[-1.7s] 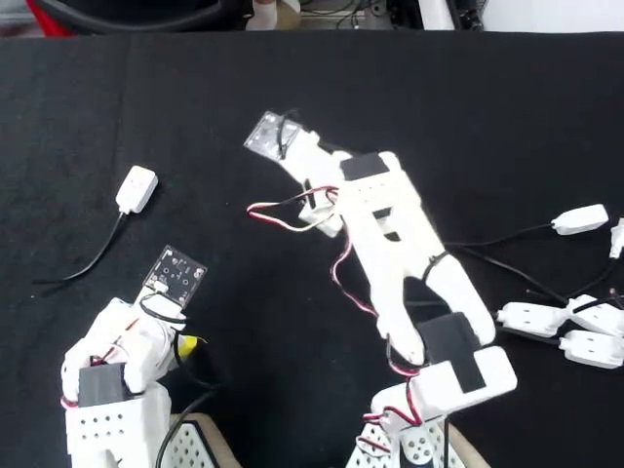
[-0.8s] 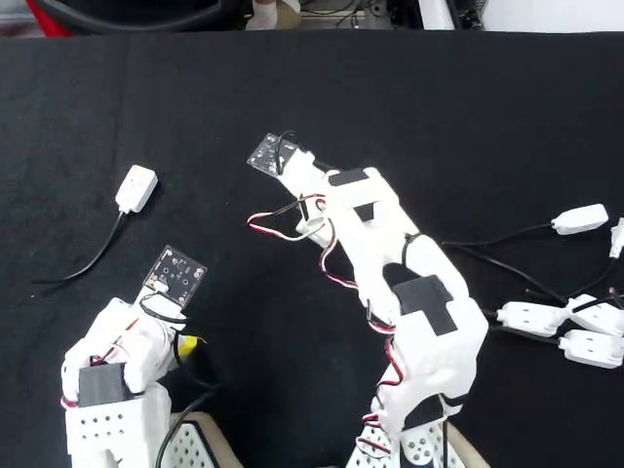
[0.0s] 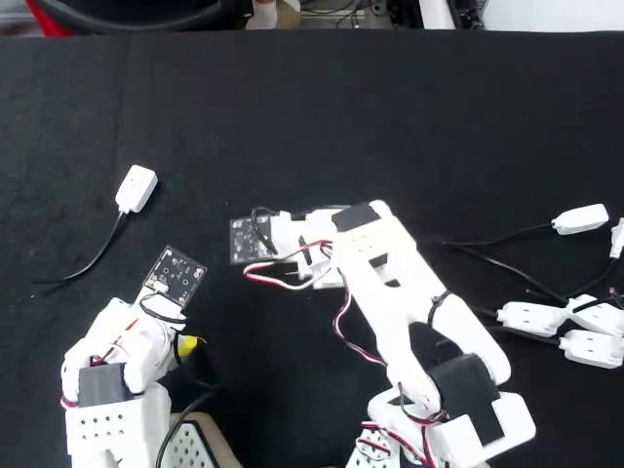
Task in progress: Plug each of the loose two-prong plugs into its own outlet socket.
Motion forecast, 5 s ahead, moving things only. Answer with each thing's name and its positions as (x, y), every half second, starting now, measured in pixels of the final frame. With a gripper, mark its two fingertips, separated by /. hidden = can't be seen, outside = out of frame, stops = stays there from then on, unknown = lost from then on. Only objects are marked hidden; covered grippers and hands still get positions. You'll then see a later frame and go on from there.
left gripper: (198, 341)/(189, 347) (198, 341)/(189, 347) (198, 341)/(189, 347) (198, 340)/(189, 346) (198, 340)/(189, 346) (198, 340)/(189, 346) (198, 340)/(189, 346) (198, 340)/(189, 346) (198, 340)/(189, 346) (198, 340)/(189, 346) (184, 318)/(164, 319)
right gripper: (322, 281)/(326, 265) (346, 265)/(351, 242) (346, 254)/(363, 241) (340, 245)/(371, 245) (327, 252)/(356, 254) (311, 263)/(334, 265) (311, 270)/(333, 266) (312, 276)/(331, 267) (314, 280)/(331, 269) (319, 283)/(333, 272) (326, 277)/(339, 268)

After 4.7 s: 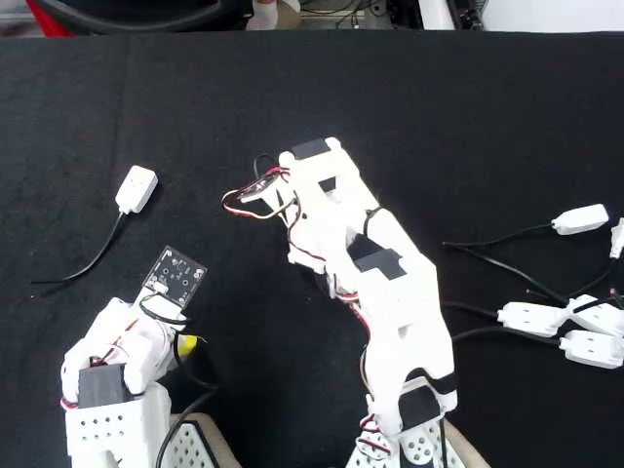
white outlet socket with black cord: (137, 189) (137, 189) hidden (137, 189) (137, 189) (132, 190) (134, 191) (186, 243) (199, 291) (204, 309) (209, 320)
left gripper: (198, 340)/(189, 346) (175, 303)/(148, 301) (182, 257)/(140, 233) (181, 218)/(133, 188) (171, 205)/(124, 179) (158, 202)/(119, 181) (153, 200)/(120, 183) (203, 255)/(178, 232) (214, 300)/(194, 278) (224, 319)/(202, 297) (232, 333)/(210, 308)
right gripper: (320, 284)/(333, 273) (330, 273)/(343, 264) (351, 238)/(365, 233) (368, 220)/(382, 216) (374, 220)/(387, 216) stops

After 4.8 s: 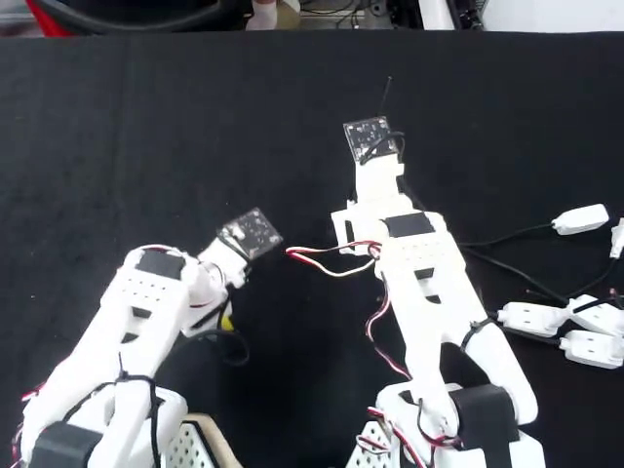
white outlet socket with black cord: (207, 316) (212, 327) (218, 337) (223, 345) (226, 335) (222, 313) (220, 310) (219, 309) (219, 309) hidden hidden
white two-prong plug with black cord: hidden hidden hidden hidden hidden hidden hidden (289, 247) (351, 227) (398, 201) (397, 201)
left gripper: (231, 329)/(208, 304) (233, 339)/(214, 314) (235, 349)/(220, 324) (239, 356)/(225, 331) (244, 347)/(228, 320) (233, 321)/(218, 298) (219, 320)/(204, 300) (185, 325)/(175, 317) (191, 341)/(183, 307) (202, 347)/(199, 292) (215, 338)/(211, 287)
right gripper: (375, 219)/(389, 215) (375, 219)/(389, 215) (375, 219)/(389, 215) (375, 219)/(389, 215) (375, 219)/(389, 215) (375, 219)/(389, 215) (375, 219)/(389, 215) (299, 248)/(314, 241) (339, 229)/(357, 231) (386, 202)/(403, 208) (386, 203)/(403, 208)

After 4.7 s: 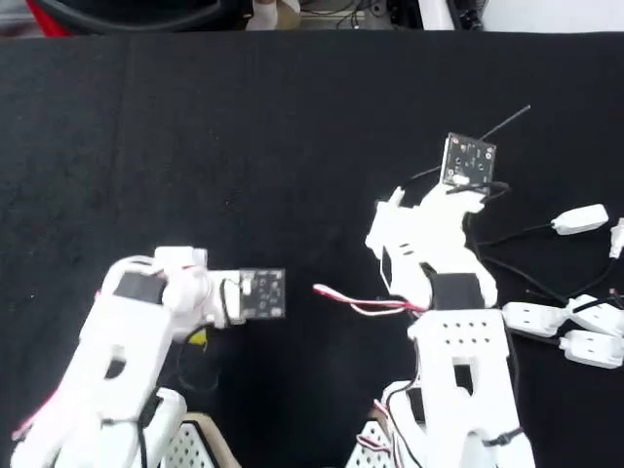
white two-prong plug with black cord: (395, 201) (398, 201) (402, 200) (405, 200) (351, 213) (300, 252) (261, 281) (253, 279) (240, 276) (228, 284) (240, 286)
left gripper: (204, 345)/(203, 288) (223, 334)/(217, 286) (243, 322)/(231, 284) (264, 318)/(242, 280) (248, 277)/(215, 246) (194, 291)/(151, 280) (162, 302)/(114, 302) (169, 309)/(122, 304) (191, 317)/(154, 302) (217, 313)/(189, 297) (224, 290)/(179, 292)
right gripper: (384, 203)/(401, 208) (387, 203)/(404, 208) (390, 203)/(407, 208) (393, 203)/(409, 208) (340, 216)/(358, 216) (289, 255)/(307, 251) (251, 286)/(269, 279) (243, 287)/(261, 280) (229, 284)/(249, 276) (216, 290)/(236, 278) (228, 291)/(248, 279)

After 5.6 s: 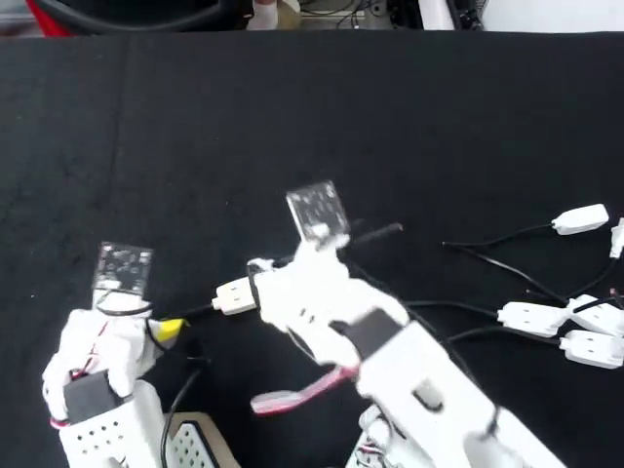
white outlet socket with black cord: (240, 294) (240, 294) (240, 294) (238, 298) (230, 300) (279, 290) (450, 288) hidden hidden (554, 300) (554, 300)
white two-prong plug with black cord: (261, 268) hidden hidden hidden hidden hidden hidden hidden hidden (580, 300) (580, 300)
left gripper: (184, 323)/(137, 314) (176, 330)/(132, 318) (176, 330)/(132, 318) (176, 330)/(132, 318) (176, 330)/(132, 318) (177, 330)/(132, 318) (177, 330)/(132, 318) (177, 330)/(133, 318) (177, 331)/(137, 319) (159, 330)/(142, 324) (153, 331)/(145, 327)
right gripper: (251, 272)/(269, 266) (254, 290)/(270, 282) (249, 291)/(264, 283) (248, 294)/(263, 286) (238, 296)/(253, 289) (288, 286)/(304, 279) (463, 285)/(479, 285) (539, 277)/(563, 282) (512, 255)/(548, 261) (430, 287)/(452, 286) (397, 314)/(408, 310)

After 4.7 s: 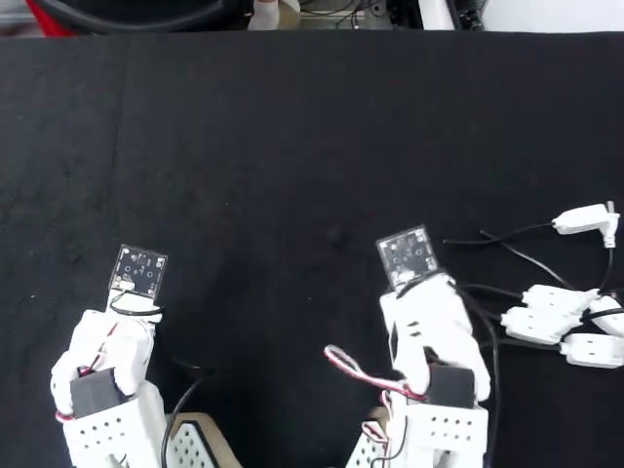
right gripper: (398, 300)/(413, 296) (397, 314)/(408, 310) stops

